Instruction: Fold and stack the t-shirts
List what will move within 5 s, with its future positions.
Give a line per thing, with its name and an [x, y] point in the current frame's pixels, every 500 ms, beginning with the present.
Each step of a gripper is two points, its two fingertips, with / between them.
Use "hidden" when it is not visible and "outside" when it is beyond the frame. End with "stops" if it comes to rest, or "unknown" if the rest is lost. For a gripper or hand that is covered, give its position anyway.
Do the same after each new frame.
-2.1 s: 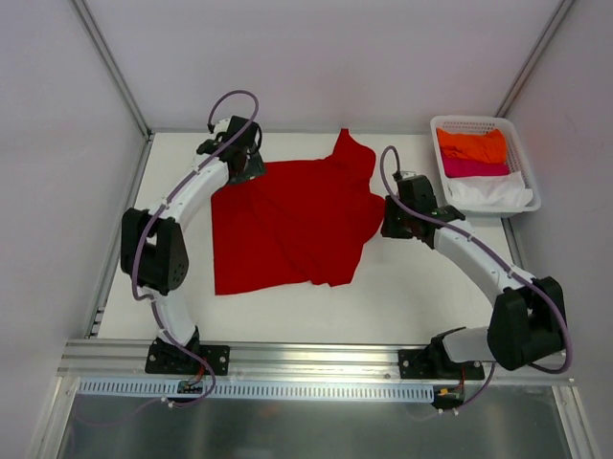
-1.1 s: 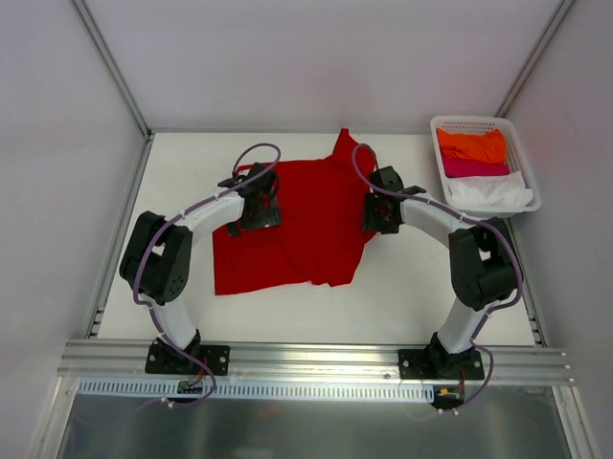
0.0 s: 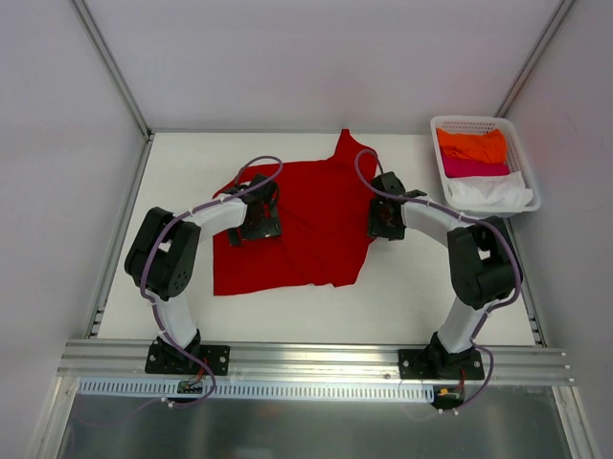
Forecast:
robot's left gripper: [242, 244]/[272, 237] [240, 244]/[270, 237] [240, 244]/[270, 237] [236, 244]/[266, 236] [229, 244]/[259, 235] [222, 245]/[252, 235] [212, 217]/[243, 202] [220, 192]/[247, 176] [225, 176]/[249, 160] [228, 180]/[251, 165] [241, 182]/[241, 182]
robot's right gripper: [373, 236]/[389, 238] [366, 232]/[381, 234] [364, 232]/[367, 232] [379, 232]/[379, 232] [407, 232]/[407, 232] [422, 237]/[423, 237] [403, 209]/[426, 209] [357, 196]/[377, 198] [353, 179]/[371, 184] [355, 189]/[373, 193] [356, 194]/[374, 198]

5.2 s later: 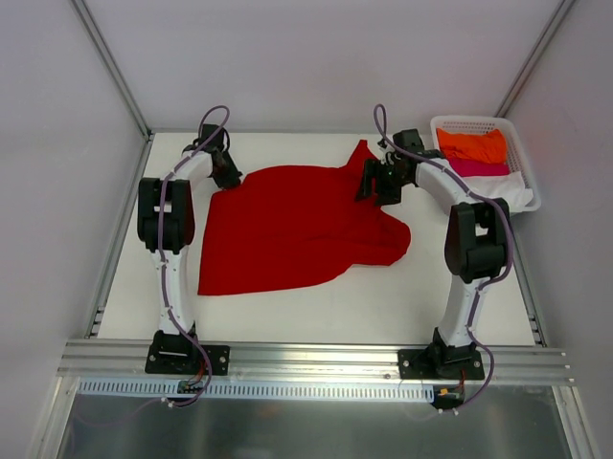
robot's left gripper: [240, 186]/[241, 186] [242, 189]/[251, 184] [268, 216]/[278, 212] [263, 230]/[273, 227] [253, 215]/[262, 212] [249, 218]/[257, 215] [233, 217]/[258, 209] [242, 212]/[261, 206] [251, 210]/[255, 209] [246, 202]/[247, 201] [219, 167]/[220, 166]
robot's right gripper: [356, 200]/[374, 204] [355, 205]/[373, 209] [355, 209]/[373, 212] [354, 214]/[372, 216] [356, 216]/[375, 219] [356, 218]/[375, 221] [356, 220]/[375, 222] [357, 226]/[376, 228] [359, 221]/[378, 223] [360, 190]/[382, 192] [365, 137]/[391, 145]

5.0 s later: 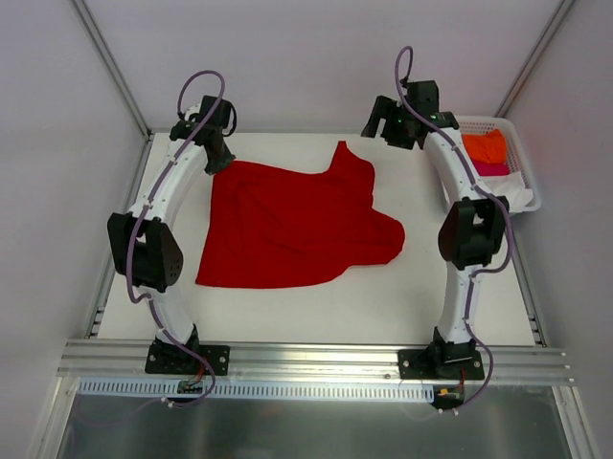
red t-shirt: [295, 225] [295, 227] [295, 227] [295, 231] [296, 238] [297, 242] [298, 243] [298, 244] [296, 241] [295, 235] [322, 179]
robot's left gripper: [219, 169]/[220, 168] [219, 187]/[220, 187] [222, 179]/[223, 178] [224, 181]/[224, 181] [227, 183]/[228, 183] [226, 199]/[227, 198] [227, 199]/[228, 198] [226, 198]/[227, 198] [228, 199]/[229, 198] [230, 167]/[231, 167] [208, 118]/[208, 117]
robot's right gripper: [363, 135]/[388, 143] [352, 151]/[372, 163] [354, 153]/[375, 165] [364, 172]/[366, 173] [398, 199]/[398, 199] [393, 208]/[423, 213] [365, 199]/[390, 204] [358, 201]/[382, 205] [368, 208]/[372, 209] [375, 181]/[375, 181] [430, 112]/[431, 112]

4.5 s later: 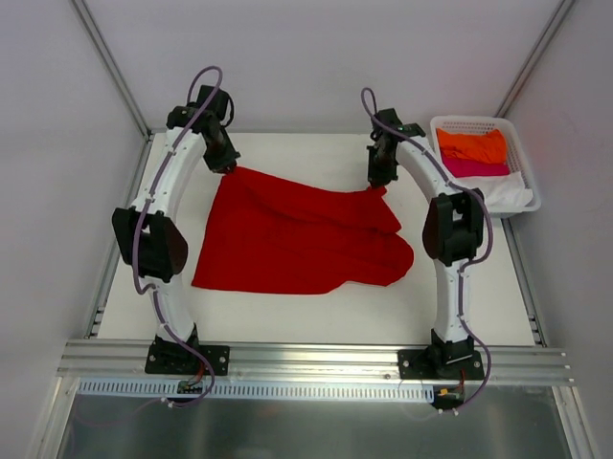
red t-shirt: [294, 237] [323, 180] [226, 193] [183, 220] [272, 200] [315, 209] [325, 234] stops
robot's left gripper: [230, 172]/[231, 171] [209, 123]/[210, 122] [165, 84]/[166, 83] [197, 114]/[198, 113] [295, 71]/[296, 71] [304, 107]/[304, 106] [275, 201]/[275, 200] [265, 192]/[266, 192] [264, 192]/[265, 192] [260, 188]/[261, 188] [256, 185]/[257, 185]
robot's right gripper: [374, 188]/[374, 188] [426, 115]/[427, 115] [510, 78]/[513, 78] [425, 134]/[426, 134] [416, 146]/[416, 146] [389, 164]/[389, 164] [351, 191]/[366, 197] [372, 210]/[393, 216] [376, 234]/[397, 240] [381, 235]/[402, 240] [384, 233]/[404, 237]

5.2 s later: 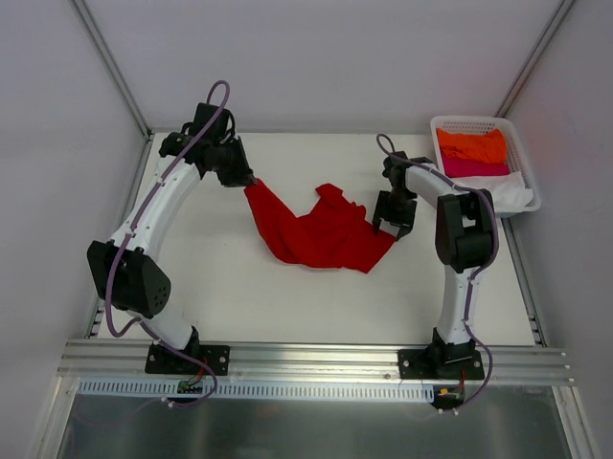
red t-shirt: [320, 232] [318, 231] [319, 181] [323, 152] [338, 177] [380, 228] [358, 230] [347, 226] [345, 224] stops
robot's left gripper: [255, 182]/[255, 182] [253, 178]/[254, 178] [233, 125]/[234, 124] [223, 77]/[224, 77] [189, 69]/[189, 68] [217, 99]/[218, 99] [253, 171]/[253, 170] [249, 157]/[250, 157] [229, 161]/[248, 152] [222, 145]/[249, 131] [256, 200]/[257, 199]
robot's right gripper: [377, 234]/[396, 239] [383, 237]/[383, 237] [397, 123]/[397, 123] [443, 97]/[443, 97] [535, 72]/[535, 72] [560, 57]/[560, 57] [406, 115]/[406, 115] [396, 144]/[396, 144] [390, 140]/[399, 151] [399, 120]/[411, 134] [367, 184]/[367, 184]

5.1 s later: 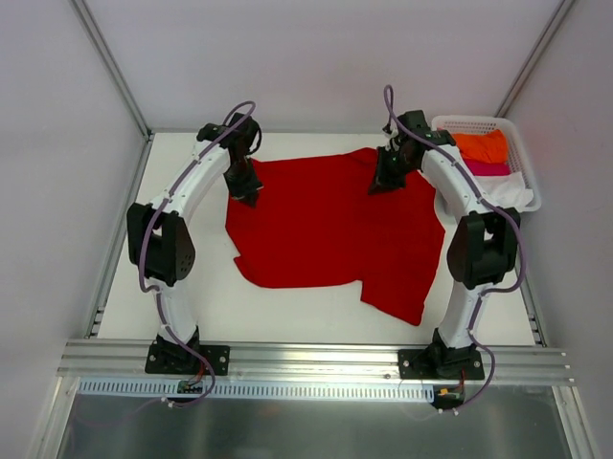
red t-shirt: [342, 225] [342, 225] [342, 225] [342, 225] [336, 223] [329, 222] stops
robot's left gripper: [253, 206]/[254, 206] [252, 233]/[252, 233] [254, 233]/[254, 232] [237, 230]/[238, 229] [228, 224]/[229, 224] [215, 215]/[219, 212] [221, 255]/[221, 254] [224, 259]/[225, 259] [228, 252]/[228, 252] [213, 264]/[213, 264] [201, 264]/[202, 263]
robot's right gripper: [369, 193]/[369, 193] [359, 221]/[359, 221] [358, 223]/[358, 223] [357, 219]/[357, 219] [356, 219]/[356, 219] [356, 223]/[356, 223] [354, 224]/[354, 224] stops

